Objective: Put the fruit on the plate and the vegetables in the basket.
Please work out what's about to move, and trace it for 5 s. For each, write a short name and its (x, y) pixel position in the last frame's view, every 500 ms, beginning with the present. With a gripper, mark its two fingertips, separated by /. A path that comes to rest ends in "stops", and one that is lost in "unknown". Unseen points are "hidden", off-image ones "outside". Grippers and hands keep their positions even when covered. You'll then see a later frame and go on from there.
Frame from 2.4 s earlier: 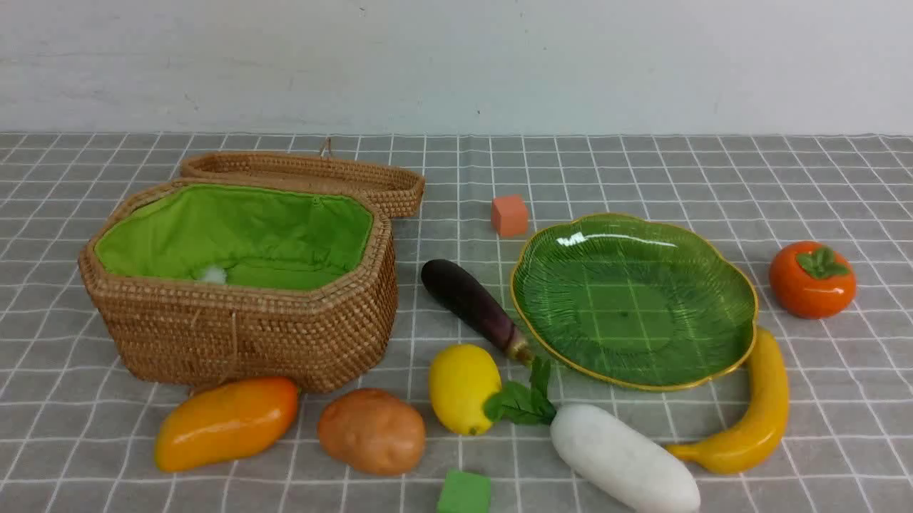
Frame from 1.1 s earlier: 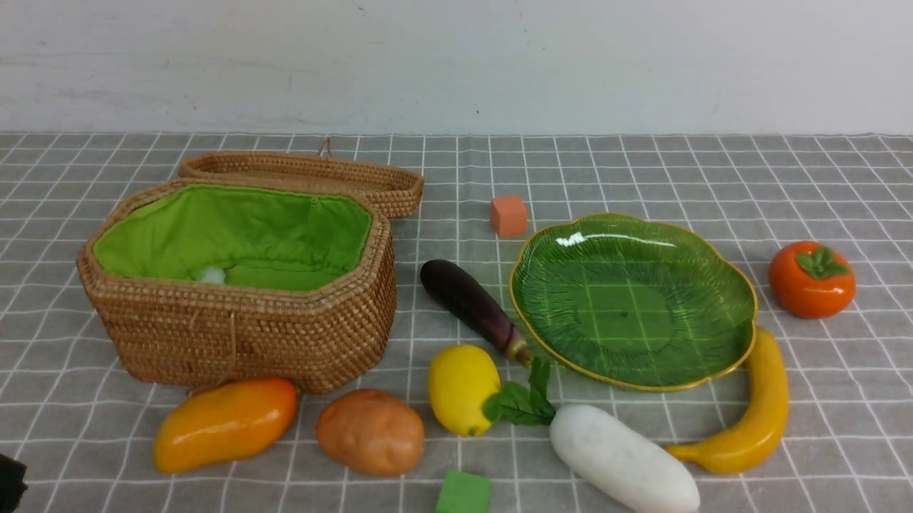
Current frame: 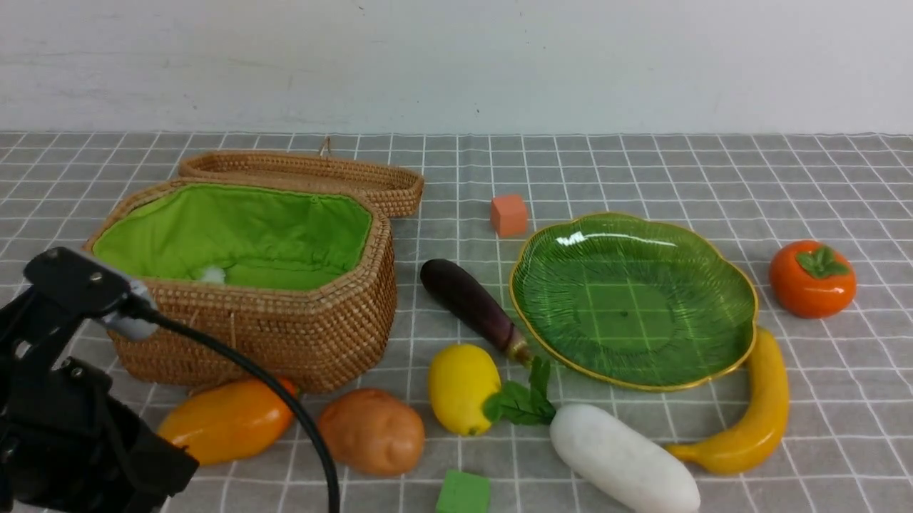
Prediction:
orange mango: (227, 423) (227, 423) (227, 423) (227, 423) (224, 425) (214, 447) (217, 447) (277, 445) (517, 317) (600, 304) (652, 313)
robot's left gripper: (182, 473)/(182, 473) (189, 403)/(192, 407) (199, 383)/(225, 451) (223, 379)/(231, 450) (247, 379)/(254, 448) (242, 412)/(245, 481) (243, 425)/(245, 488) (262, 419)/(276, 487) (541, 265)/(594, 302) (589, 264)/(637, 301) (532, 210)/(564, 234)

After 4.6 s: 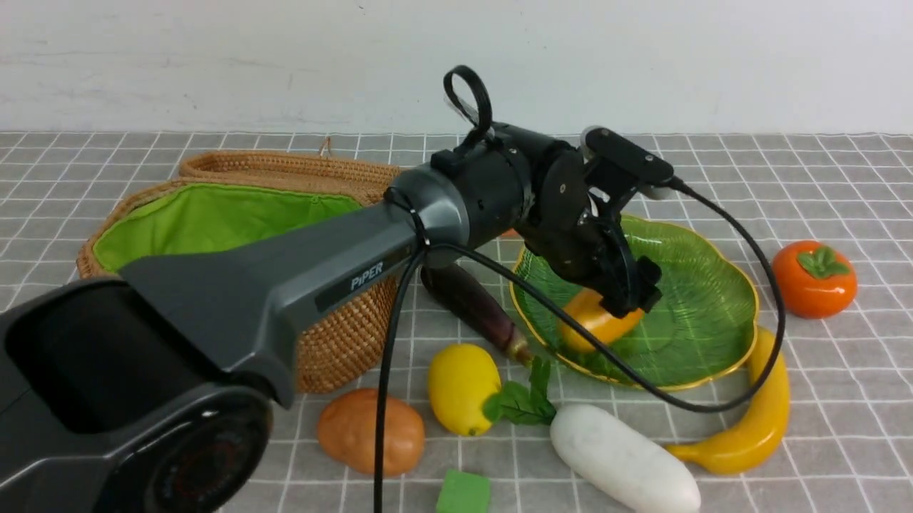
orange mango: (606, 309) (663, 314) (649, 306) (626, 299) stops
brown potato: (371, 432) (371, 432) (371, 432) (374, 429) (382, 415) (404, 399) (242, 214) (250, 272) hidden hidden (221, 268)
robot's left gripper: (586, 260)/(640, 300) (508, 210)/(520, 220) (340, 444)/(345, 494) (374, 389)/(361, 471) (384, 395)/(374, 465) (379, 373)/(403, 447) (206, 204)/(247, 265) (170, 187)/(226, 248) (373, 337)/(382, 345) (434, 384)/(506, 408) (437, 345)/(502, 359)

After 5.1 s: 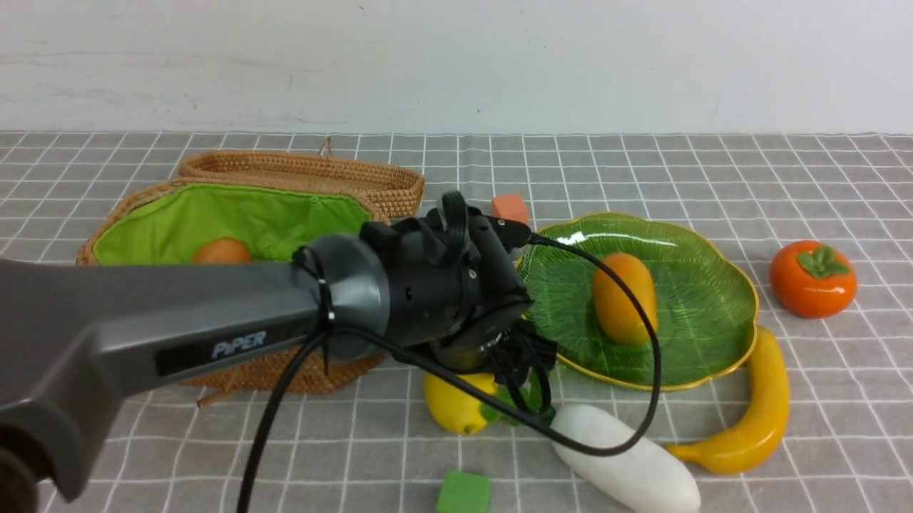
orange mango: (625, 299) (625, 299) (625, 299) (630, 301) (637, 304) (644, 306) (668, 283) (679, 296) (678, 295) (675, 289) (675, 288)
yellow lemon: (461, 390) (465, 390) (470, 389) (504, 367) (546, 339) (588, 312) (603, 319) (588, 316) stops
white radish with green leaves: (606, 447) (610, 449) (613, 450) (608, 459) (601, 468) (595, 477) stops
robot's left gripper: (434, 349)/(498, 363) (434, 370)/(498, 379) (443, 361)/(508, 372) (440, 360)/(501, 373) (440, 337)/(501, 352) (580, 254)/(638, 268) (575, 232)/(645, 250) (497, 279)/(534, 286) (448, 284)/(498, 285) (447, 268)/(496, 266) (441, 300)/(489, 298)

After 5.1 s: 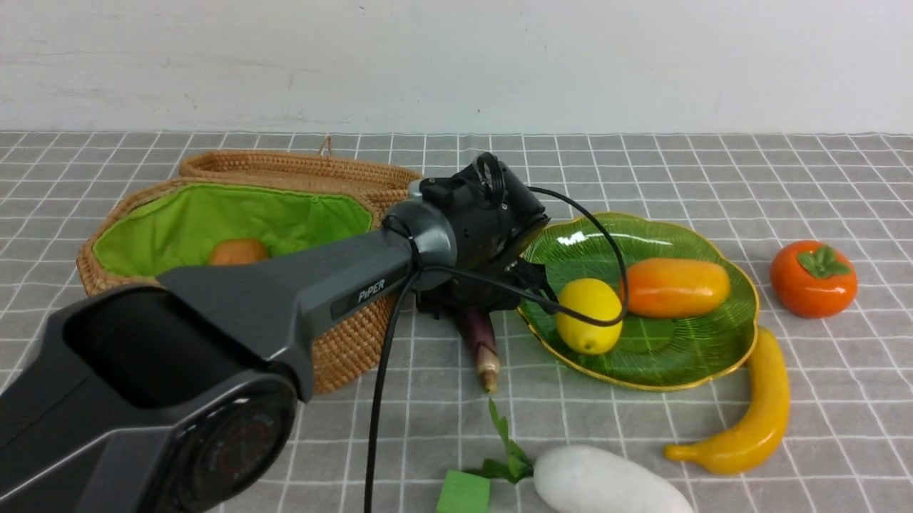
purple eggplant: (476, 322) (380, 263) (283, 204) (236, 193) (262, 255) (278, 292) stops
white radish with green leaves: (593, 479) (593, 479) (593, 479) (593, 479) (593, 479) (595, 478) (600, 476) (605, 474) (389, 234) (278, 242) (255, 295)
robot's left gripper: (439, 304)/(486, 302) (441, 284)/(480, 284) (363, 95)/(409, 123) (272, 170)/(288, 209) (244, 184)/(290, 237) (188, 230)/(188, 230) (100, 499)/(100, 499) (112, 496)/(112, 496) (84, 381)/(84, 381) (81, 371)/(81, 371) (104, 438)/(104, 438)
robot's right gripper: outside outside outside outside outside (770, 417)/(786, 401) (617, 490)/(652, 430) outside/(608, 474) (352, 248)/(389, 197) (240, 222)/(285, 164) (457, 124)/(476, 110)

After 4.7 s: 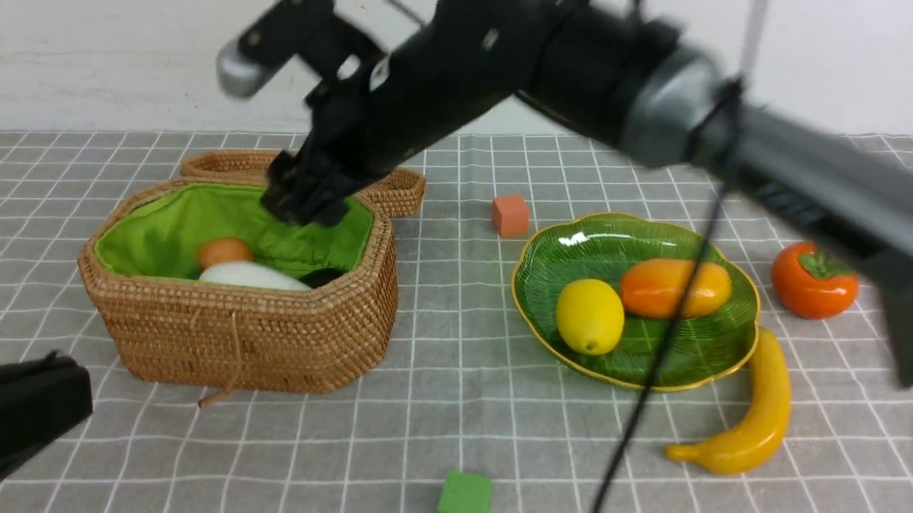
orange mango: (675, 288) (675, 288) (675, 288) (668, 287) (660, 286) (653, 285) (645, 282) (638, 279) stops
yellow lemon: (589, 316) (589, 316) (589, 316) (578, 311) (567, 305) (556, 299) (560, 298) stops
yellow banana: (746, 416) (746, 416) (746, 416) (723, 387) (699, 358) (676, 329) (663, 334) (652, 338) stops
red-orange persimmon: (813, 279) (813, 279) (813, 279) (813, 279) (813, 279) (813, 279) (813, 279) (814, 272) (821, 236) (827, 200) (667, 185)
robot's left gripper: (83, 379)/(83, 379) (109, 445)/(109, 445) (109, 445)/(110, 445) (107, 434)/(108, 434) (109, 430)/(110, 431) (110, 421)/(112, 422) (101, 346)/(103, 348) (117, 345)/(119, 347) stops
robot's right gripper: (277, 205)/(322, 152) (618, 159)/(623, 157) (762, 401)/(821, 417) (745, 427)/(783, 438) (698, 307)/(730, 326) (660, 291)/(720, 326) (844, 257)/(906, 277) (813, 259)/(860, 291) (759, 268)/(804, 296) (788, 205)/(833, 222) (585, 223)/(627, 230)

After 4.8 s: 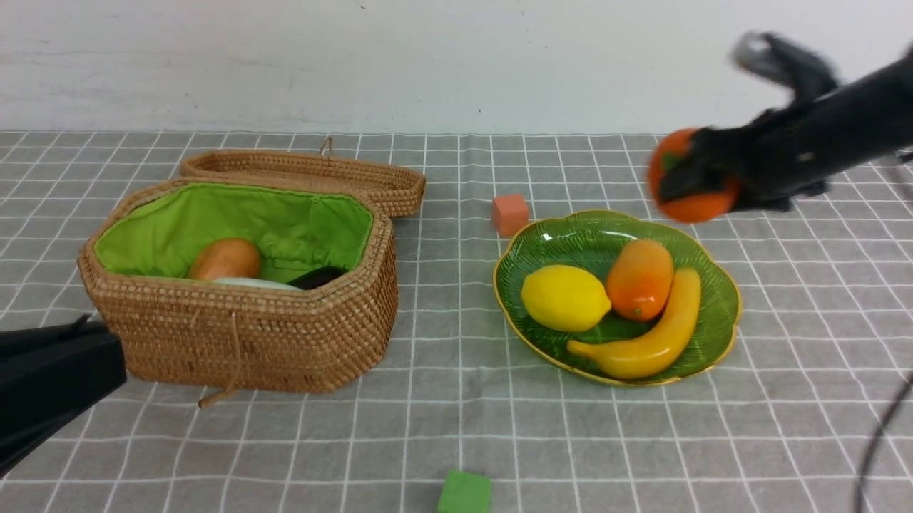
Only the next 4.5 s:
red-orange persimmon: (693, 175) (638, 197) (598, 220) (594, 238) stops
robot's left gripper: (116, 344)/(121, 349) (119, 352)/(124, 358) (121, 357)/(127, 364) (107, 328)/(115, 335) (55, 426)/(55, 426) (96, 482)/(96, 482) (106, 495)/(106, 495) stops
robot's right gripper: (662, 193)/(705, 205) (573, 228)/(616, 233) (574, 225)/(625, 228) (606, 214)/(647, 216) (901, 274)/(901, 274) outside outside outside stops

